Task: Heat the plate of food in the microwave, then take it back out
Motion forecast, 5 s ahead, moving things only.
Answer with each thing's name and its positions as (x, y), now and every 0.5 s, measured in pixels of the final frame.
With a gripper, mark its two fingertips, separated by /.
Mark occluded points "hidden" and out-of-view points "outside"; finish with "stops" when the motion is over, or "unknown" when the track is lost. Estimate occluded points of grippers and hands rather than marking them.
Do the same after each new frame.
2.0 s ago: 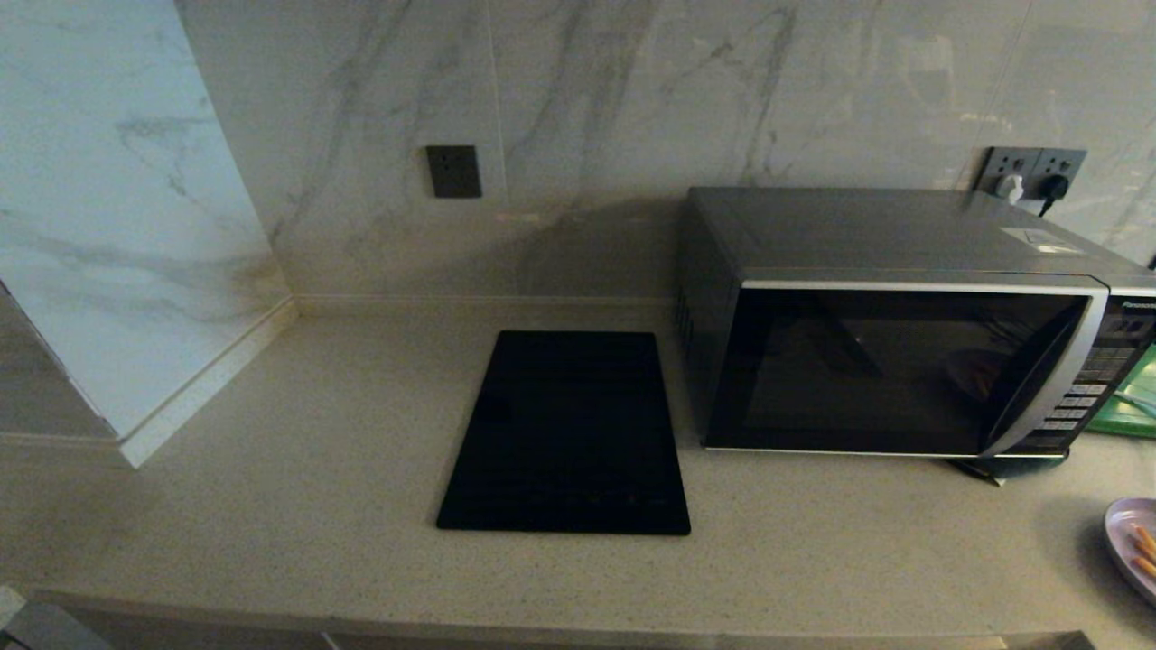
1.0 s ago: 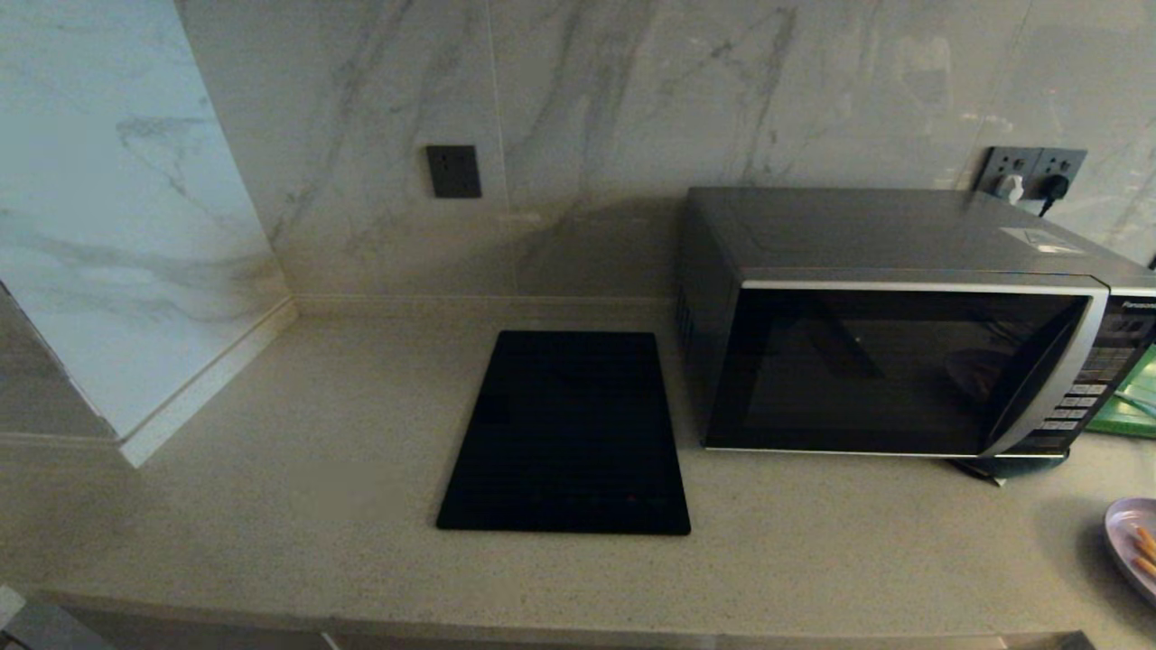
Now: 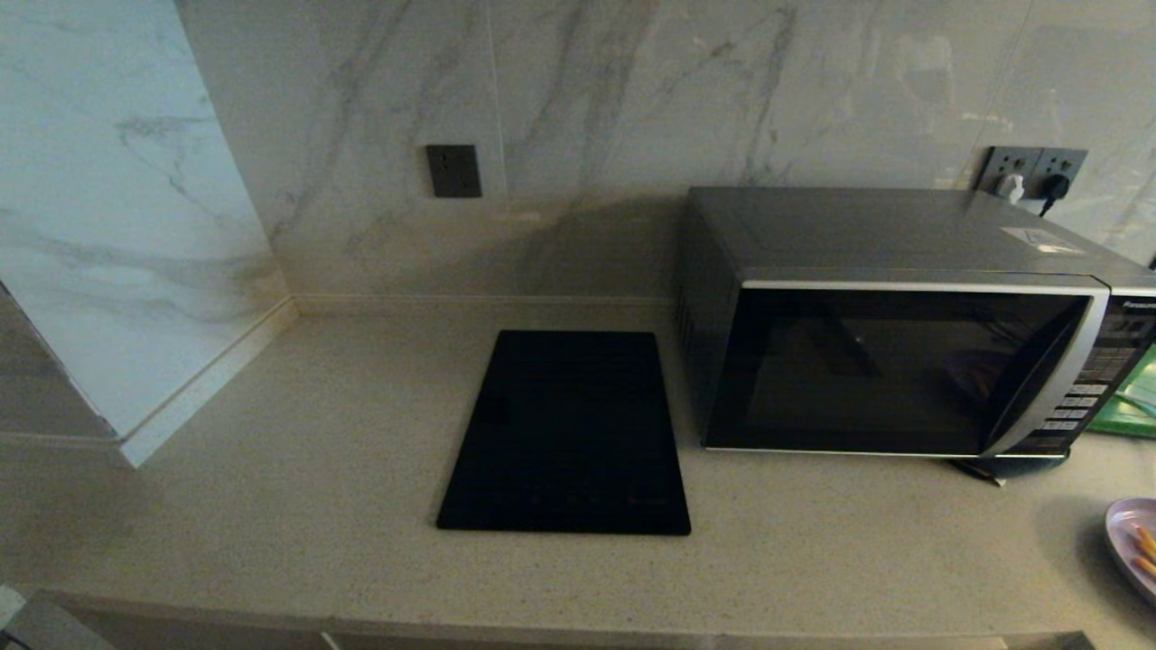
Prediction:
robot's right gripper: outside outside outside (1090, 403)/(1141, 411) (1061, 383)/outside (1074, 390)/outside (1059, 425)/outside (1055, 430)/outside (1040, 424)/outside (1015, 410)/(1140, 444) (1010, 392)/(1128, 427)

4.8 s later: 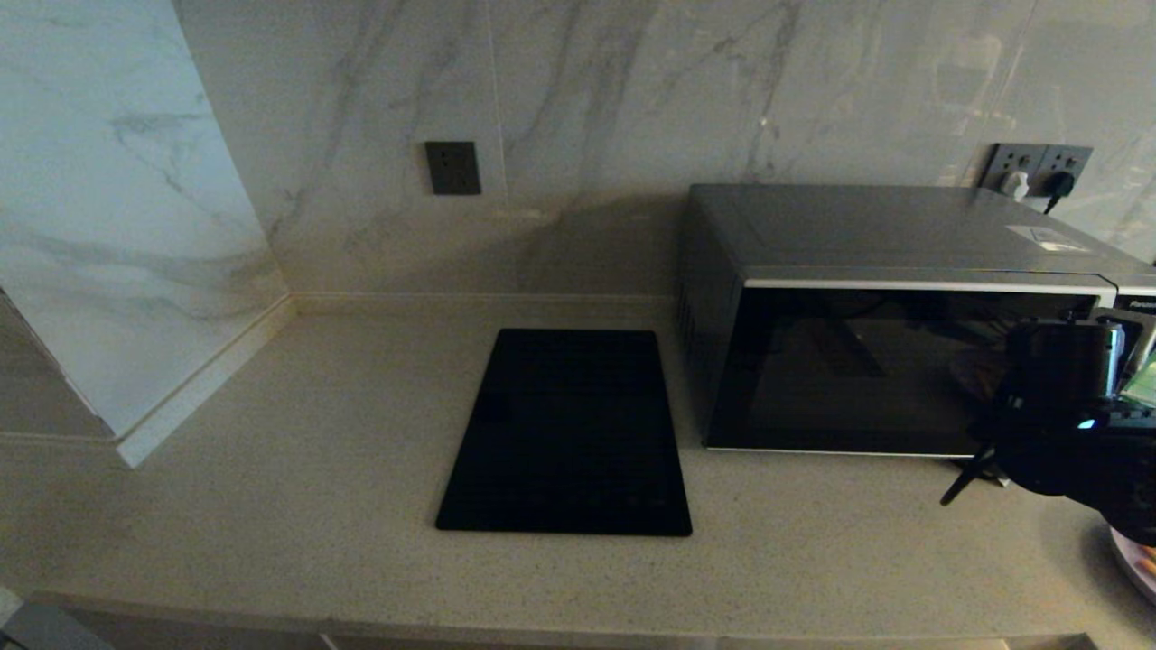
robot's right gripper: (1016, 398)/(1137, 433) (999, 390)/(1114, 423) (977, 386)/(1083, 416) (982, 388)/(1085, 417) (994, 387)/(1096, 417) (993, 384)/(1094, 414) (982, 384)/(1083, 412) (980, 383)/(1080, 411) (989, 390)/(1090, 419) (1001, 394)/(1106, 423) (1012, 388)/(1116, 419)

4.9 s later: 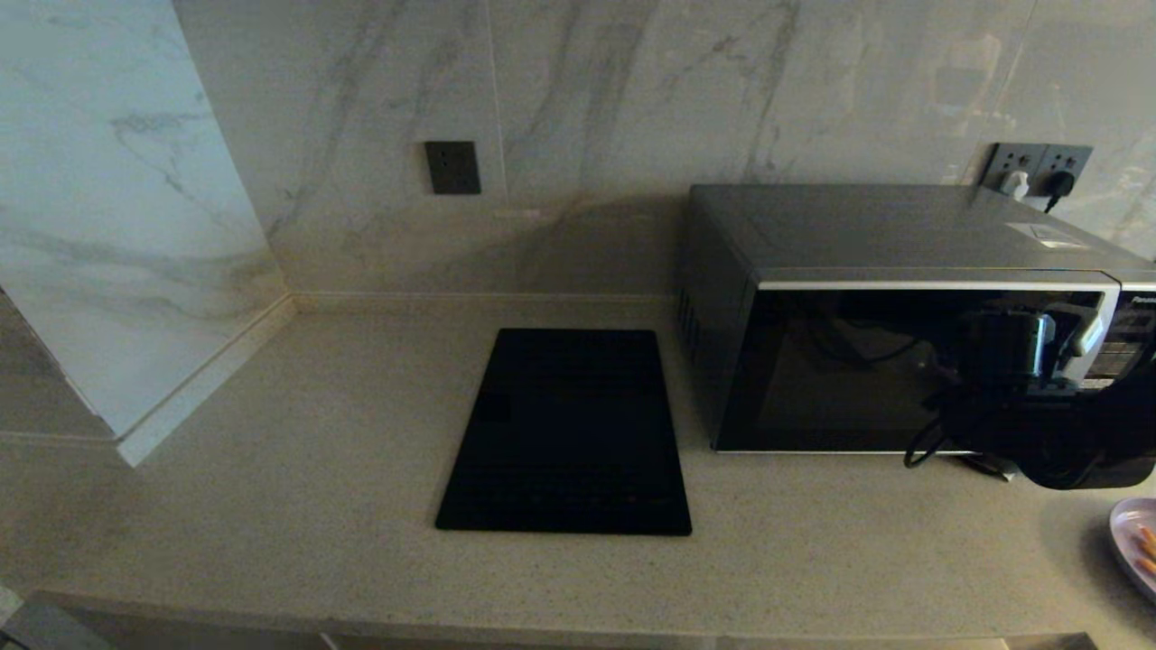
robot's right gripper: (1008, 389)/(1113, 419) (1014, 390)/(1117, 421) (1030, 394)/(1090, 412) (1047, 397)/(1067, 403) (1060, 401)/(1080, 408) (1073, 406)/(1093, 413) (1076, 411)/(1094, 416) (1061, 414)/(1068, 416) (1039, 406)/(1043, 407) outside outside

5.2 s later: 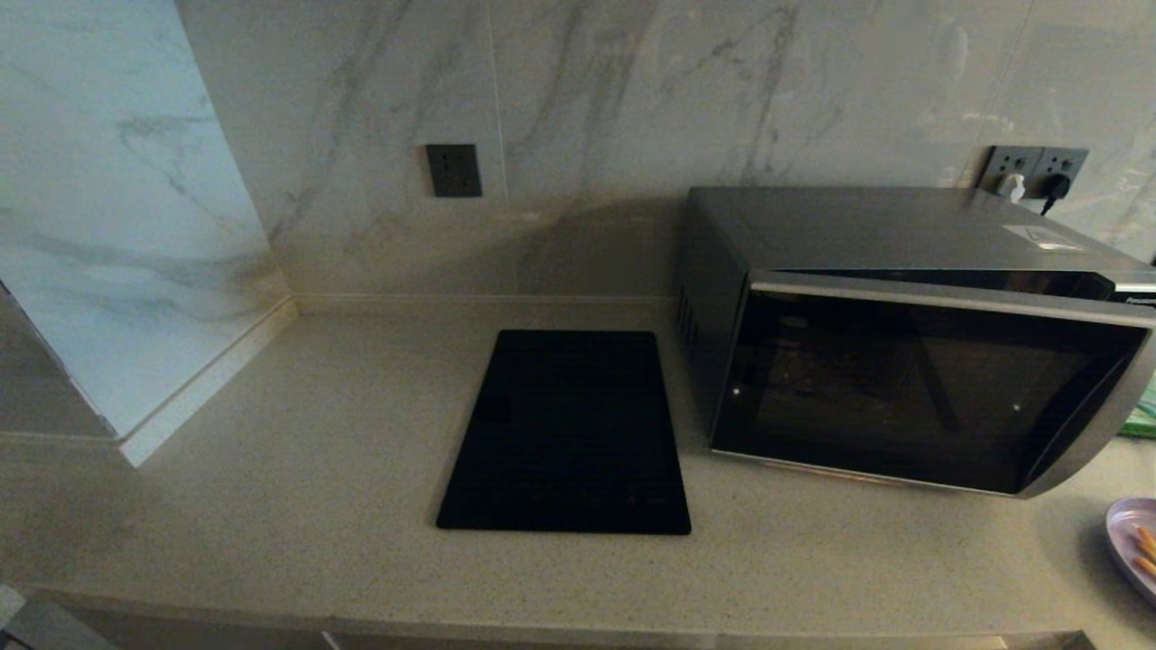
microwave door: (925, 381) (925, 381) (925, 381) (925, 381) (925, 381) (925, 381) (925, 381) (928, 392) (939, 423) (949, 455) (941, 477)
robot's right gripper: outside outside (1153, 224)/outside (1133, 248)/(1137, 248) (1084, 267)/(1087, 268) (1075, 287)/(1078, 288) (1061, 304)/(1064, 304) (1065, 303)/(1068, 303) (1069, 345)/(1072, 346) (1072, 354)/(1075, 355) (1046, 390)/(1049, 391)

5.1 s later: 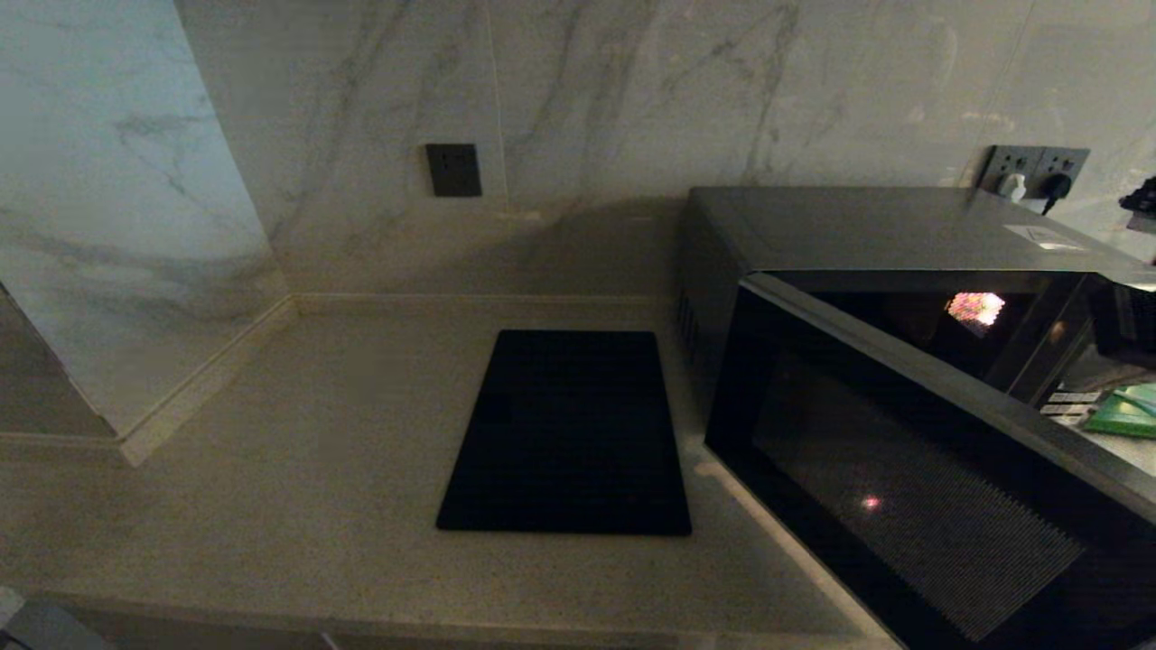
microwave door: (939, 480) (916, 489) (892, 491) (867, 491) (846, 491) (829, 489) (818, 487) (809, 486) stops
robot's right gripper: (1039, 393)/(1042, 394) (1002, 417)/(1005, 418) (962, 432)/(965, 432) (920, 451)/(923, 452) (888, 467)/(891, 468) (872, 475)/(875, 476) (860, 481)/(862, 481) (840, 482)/(843, 483) (839, 483)/(842, 483) (867, 480)/(871, 481) (991, 412)/(994, 413)

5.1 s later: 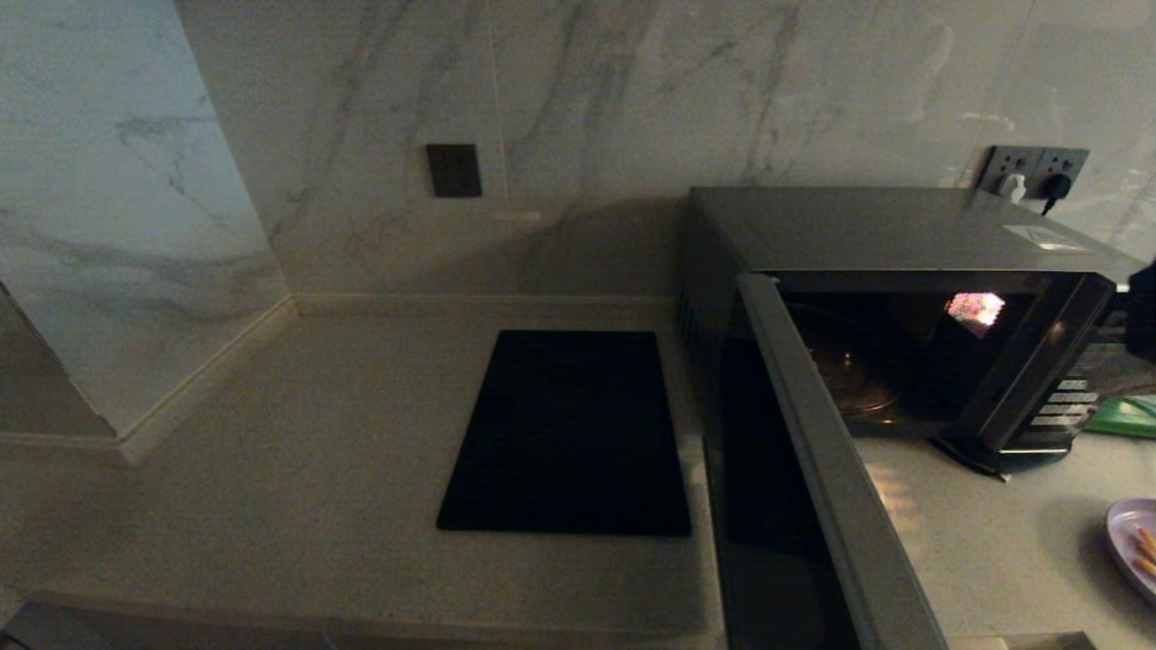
robot's right gripper: (1063, 394)/(1067, 395) outside outside outside outside outside outside outside outside outside outside

